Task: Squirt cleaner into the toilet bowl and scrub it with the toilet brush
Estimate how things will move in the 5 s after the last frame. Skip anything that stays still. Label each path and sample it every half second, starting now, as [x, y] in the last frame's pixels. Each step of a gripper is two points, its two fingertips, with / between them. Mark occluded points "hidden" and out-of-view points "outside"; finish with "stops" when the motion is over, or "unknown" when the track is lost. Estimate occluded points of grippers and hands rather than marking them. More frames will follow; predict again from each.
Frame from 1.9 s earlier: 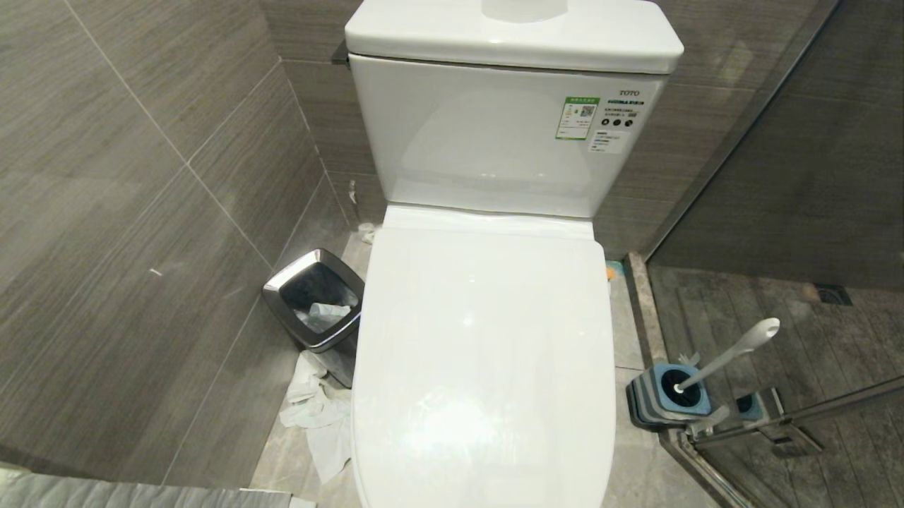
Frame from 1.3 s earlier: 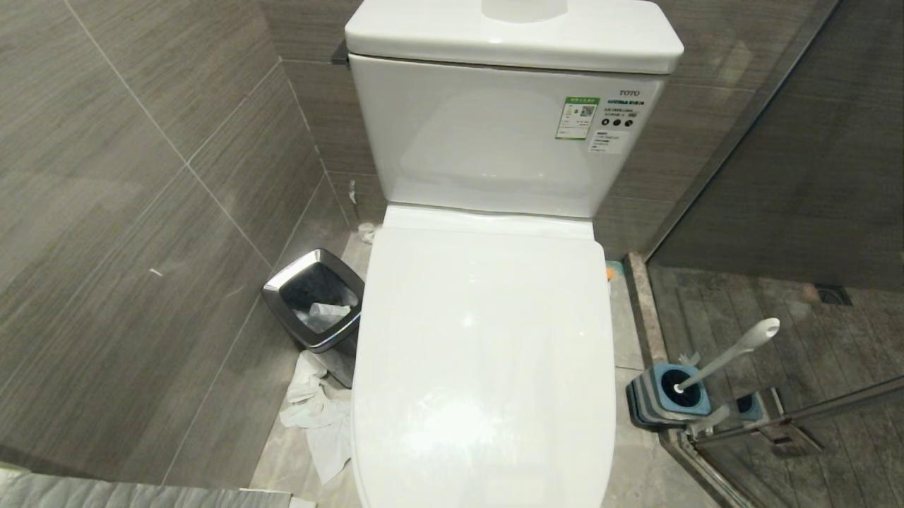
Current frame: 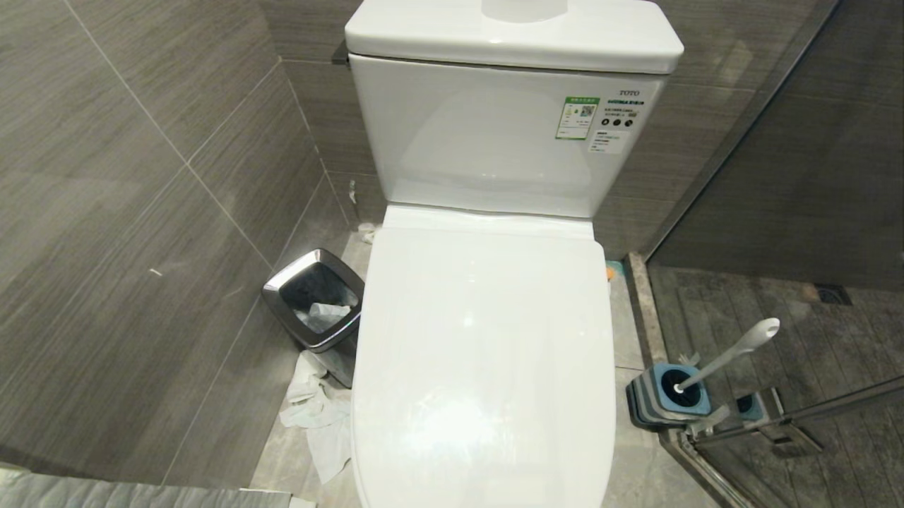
left gripper: outside outside outside [33, 354]/[20, 351] [73, 310]/[42, 302] [132, 271]/[107, 264] [196, 267]/[178, 260] [260, 280]/[246, 273] [305, 299]/[295, 295] [327, 327]/[317, 324] [329, 367]/[319, 365]

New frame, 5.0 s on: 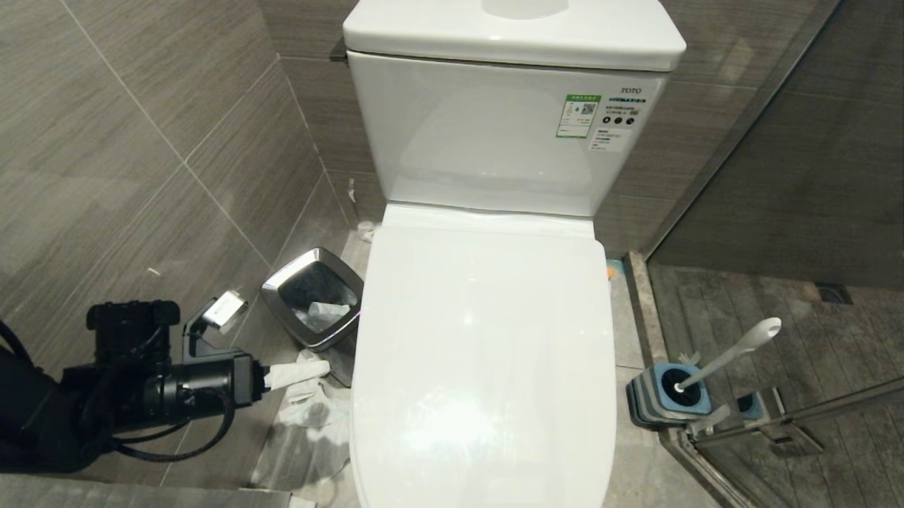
left gripper: [329, 367]/[319, 365] [330, 388]/[322, 392] [329, 420]/[321, 423] [344, 441]/[335, 448] [359, 444]/[349, 457] [361, 445]/[350, 460] [362, 447]/[351, 463] [371, 457]/[357, 475] [384, 472]/[365, 494] [391, 462]/[372, 495] [404, 428]/[385, 472]

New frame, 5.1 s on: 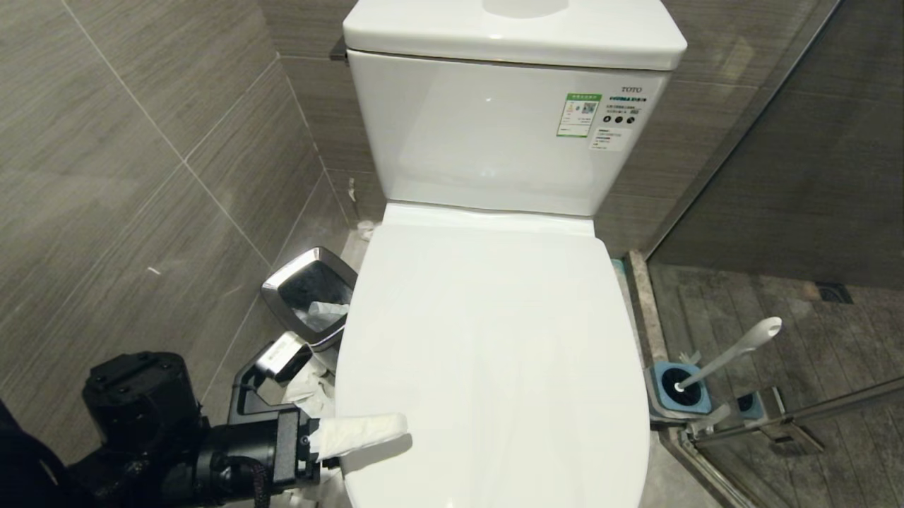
white toilet lid and seat: [492, 381] [495, 379] [501, 375] [507, 351] [514, 295] [519, 230] [521, 179] [520, 140] [520, 113] stops
left gripper: [405, 423]/[387, 468] [393, 413]/[383, 464] [382, 392]/[385, 442] [375, 339]/[392, 392] [366, 241]/[398, 313] [366, 166]/[408, 255] [365, 99]/[414, 206] [365, 41]/[415, 160] [379, 0]/[417, 107] [385, 0]/[421, 75] [409, 17]/[427, 74]

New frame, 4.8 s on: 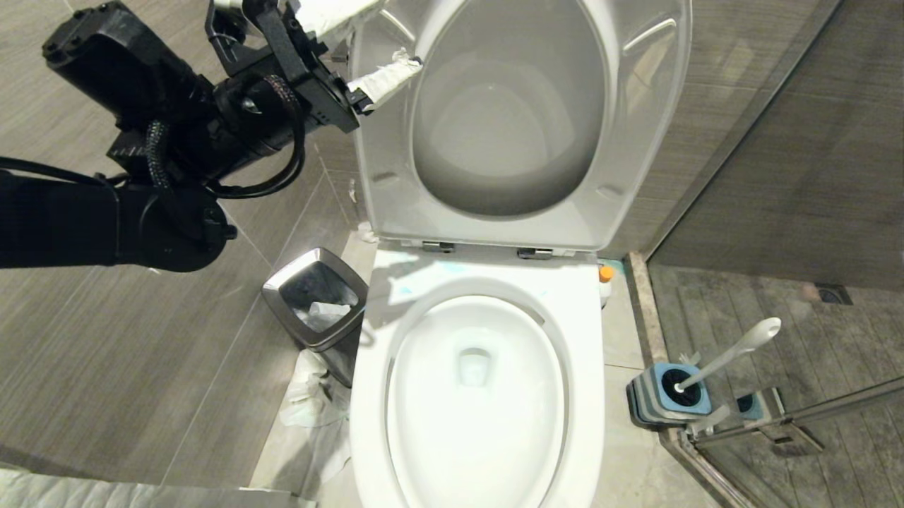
left gripper: [393, 0]/[421, 62] [434, 44]/[437, 93] [438, 76]/[437, 112] [420, 62]/[421, 119] [396, 32]/[401, 121] [372, 2]/[380, 123] [368, 63]/[356, 89] outside outside outside outside

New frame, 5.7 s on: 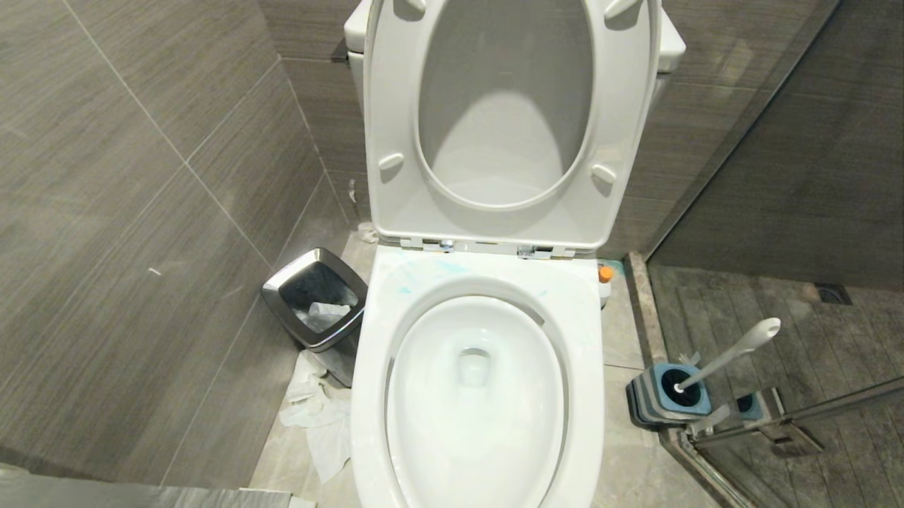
white toilet lid and seat: [509, 116] [509, 116] [509, 116] [509, 116] [509, 116] [509, 116] [509, 116] [509, 116] [509, 114] [511, 108] [516, 98]

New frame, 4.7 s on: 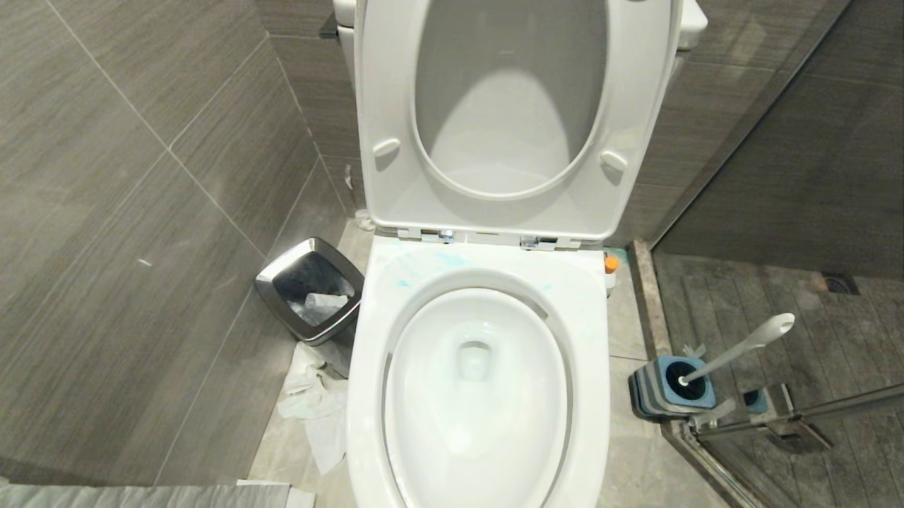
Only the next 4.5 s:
white toilet lid and seat: [511, 106] [519, 94] [528, 82] [543, 70] [557, 58] stops

